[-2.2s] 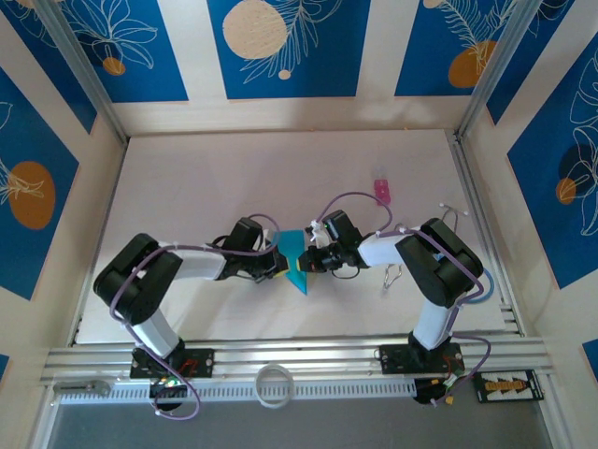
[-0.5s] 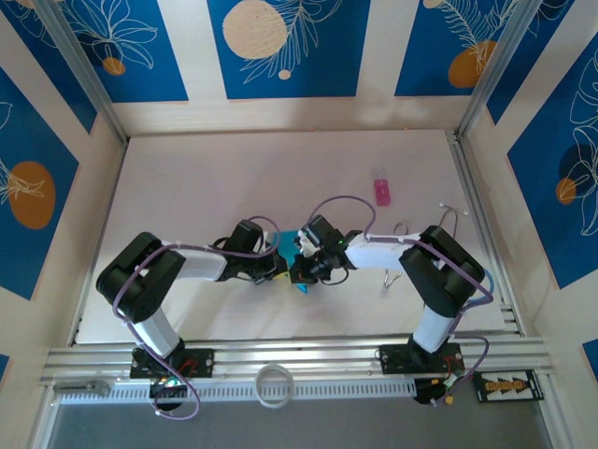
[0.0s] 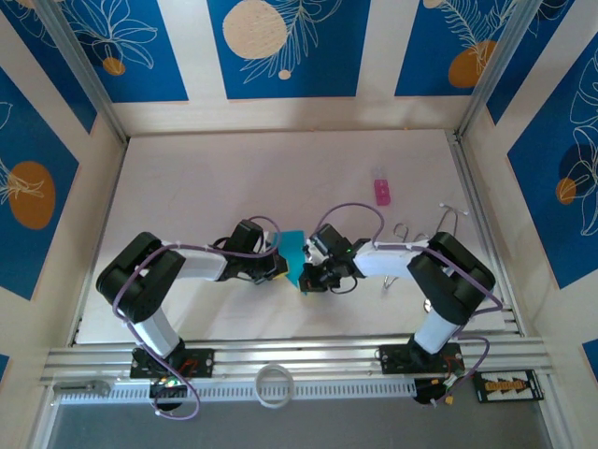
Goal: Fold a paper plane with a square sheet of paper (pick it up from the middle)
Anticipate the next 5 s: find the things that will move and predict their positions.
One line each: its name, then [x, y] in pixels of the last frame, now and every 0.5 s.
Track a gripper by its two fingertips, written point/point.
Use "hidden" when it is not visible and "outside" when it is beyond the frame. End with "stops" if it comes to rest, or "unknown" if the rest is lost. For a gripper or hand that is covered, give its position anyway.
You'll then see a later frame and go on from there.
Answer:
robot's left gripper: [288, 271]/[288, 271] [288, 271]/[288, 271] [288, 271]/[288, 271] [288, 271]/[288, 271] [287, 270]/[288, 270] [289, 272]/[289, 271] [282, 266]/[282, 266] [268, 256]/[268, 256] [285, 252]/[286, 252] stops
robot's right gripper: [302, 288]/[303, 288] [294, 288]/[294, 288] [303, 291]/[303, 291] [307, 287]/[308, 288] [298, 279]/[298, 279] [300, 282]/[300, 282] [301, 281]/[301, 281] [301, 281]/[302, 281] [307, 277]/[307, 277] [309, 274]/[309, 274] [295, 270]/[295, 271]

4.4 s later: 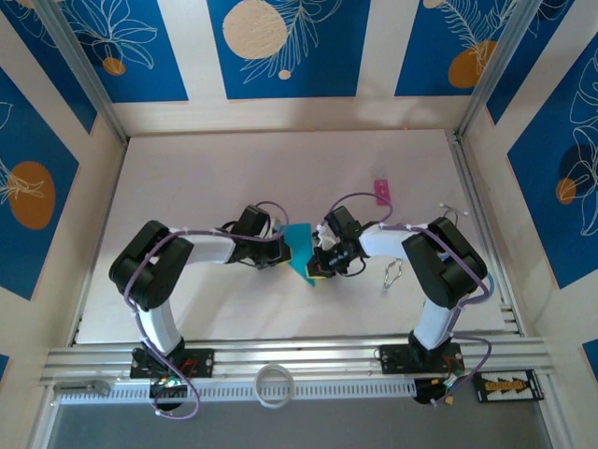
blue folded paper: [297, 249] [294, 249] [291, 249] stops
robot's left gripper: [290, 258]/[290, 258] [286, 255]/[286, 255] [284, 258]/[284, 258] [278, 264]/[278, 264] [275, 262]/[275, 262] [262, 256]/[262, 256] [261, 252]/[265, 250] [261, 253]/[266, 251] [263, 250]/[270, 246] stops
robot's right gripper: [309, 275]/[310, 275] [294, 267]/[294, 267] [310, 286]/[311, 286] [296, 265]/[299, 265] [295, 277]/[295, 277] [297, 277]/[298, 277] [303, 257]/[309, 258] [300, 261]/[305, 262] [297, 256]/[298, 256] stops

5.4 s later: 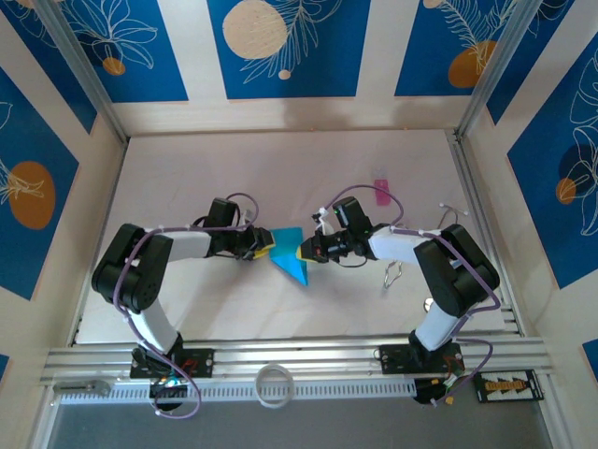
robot's right gripper: [298, 255]/[299, 255] [299, 252]/[299, 252] [301, 253]/[301, 253] [312, 251]/[318, 252] [296, 277]/[304, 269] [291, 273]/[298, 263] [293, 264]/[297, 259] [297, 263]/[299, 262] stops

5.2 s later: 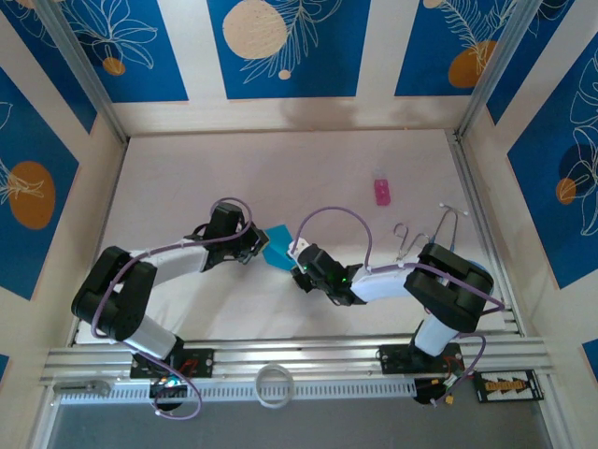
robot's left gripper: [267, 241]/[267, 241] [267, 242]/[267, 241] [267, 242]/[268, 241] [255, 231]/[262, 223] [251, 236]/[259, 229] [257, 239]/[260, 235] [269, 247]/[270, 246] [277, 250]/[277, 249] [276, 255]/[276, 255] stops

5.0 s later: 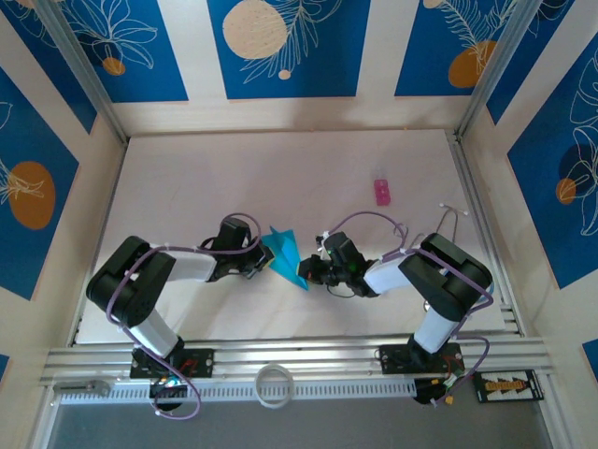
robot's left gripper: [272, 258]/[272, 258] [281, 244]/[281, 244] [290, 246]/[291, 245] [291, 247]/[292, 246] stops
robot's right gripper: [299, 270]/[299, 270] [299, 270]/[299, 270] [299, 270]/[299, 270] [299, 270]/[299, 270] [299, 270]/[299, 270] [299, 270]/[299, 270] [300, 275]/[302, 276] [302, 278]/[303, 279] [304, 283]/[305, 283] [305, 286]/[307, 286] [309, 290]/[310, 290]

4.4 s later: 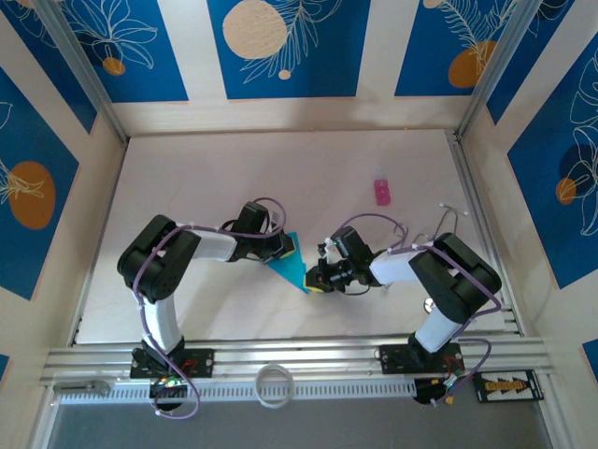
robot's right gripper: [305, 285]/[307, 286] [308, 289]/[310, 290] [310, 292]/[311, 292] [312, 288]/[314, 288] [296, 273]/[296, 273] [302, 286]/[302, 286] [310, 295]/[310, 295] [298, 271]/[299, 271] [299, 274]/[300, 275] [296, 271]/[296, 271] [298, 277]/[298, 277]

